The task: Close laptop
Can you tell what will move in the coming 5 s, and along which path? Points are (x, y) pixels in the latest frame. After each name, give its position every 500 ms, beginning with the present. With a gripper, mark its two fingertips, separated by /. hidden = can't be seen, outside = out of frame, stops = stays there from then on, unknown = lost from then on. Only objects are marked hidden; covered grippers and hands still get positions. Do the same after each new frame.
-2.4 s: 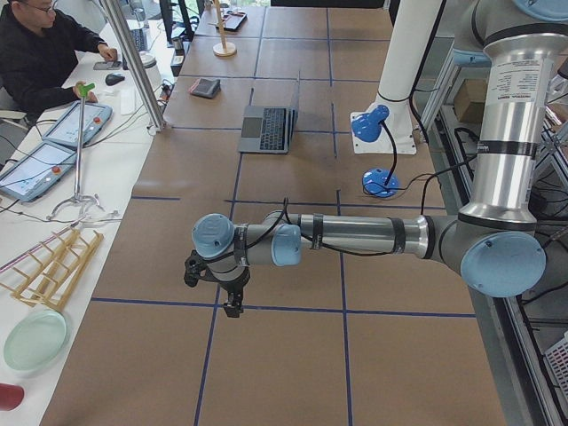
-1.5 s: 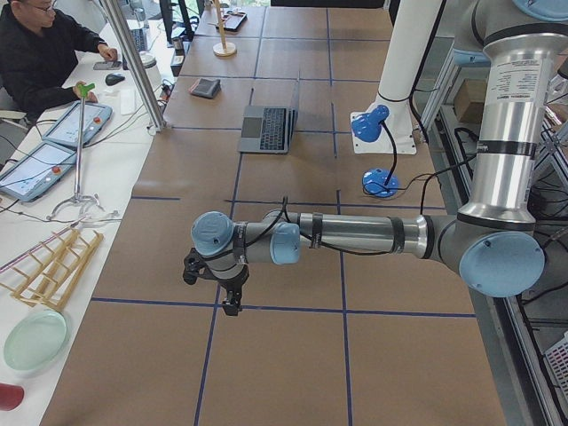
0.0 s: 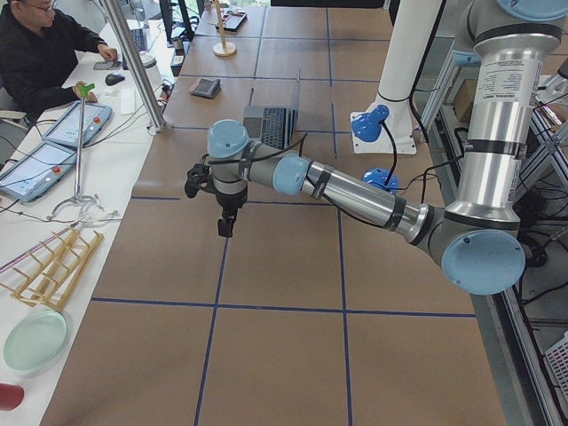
robot's left gripper: (229, 235)/(239, 208) (256, 172)/(260, 149) (280, 122)/(280, 101) (299, 98)/(298, 94) (315, 94)/(315, 94) (320, 102)/(320, 102) (316, 107)/(316, 107) (307, 109)/(307, 109) (289, 108)/(289, 108) (275, 111)/(275, 110) (269, 115)/(269, 115)
robot's right gripper: outside outside (286, 1)/outside (294, 24)/(294, 24) (306, 50)/(306, 50) (318, 79)/(318, 79) (316, 92)/(316, 92) (304, 90)/(304, 90) (290, 90)/(290, 90) (276, 89)/(276, 89) (263, 92)/(263, 92)

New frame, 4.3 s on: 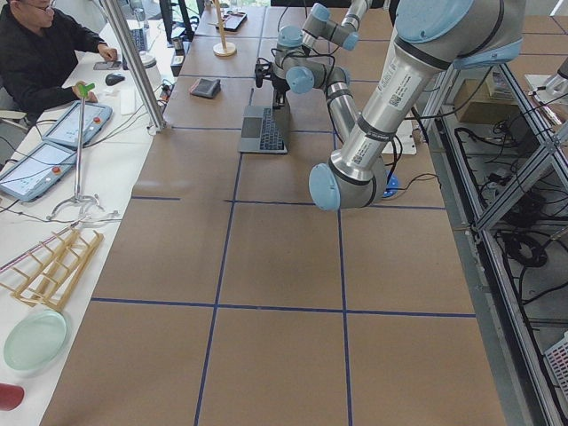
robot's left gripper: (278, 109)/(278, 109) (271, 114)/(271, 114) (261, 121)/(261, 121) (253, 129)/(253, 129) (250, 136)/(250, 136) (250, 142)/(250, 142) (248, 140)/(247, 135) (234, 142)/(232, 124) (229, 162)/(232, 143) (227, 219)/(236, 196) (239, 275)/(248, 247)
robot's right gripper: (282, 87)/(282, 87) (266, 92)/(266, 92) (260, 91)/(260, 91) (256, 96)/(256, 96) (250, 93)/(250, 93) (245, 83)/(245, 83) (242, 74)/(244, 73) (245, 54)/(248, 48) (268, 27)/(266, 18) (283, 6)/outside (290, 2)/outside

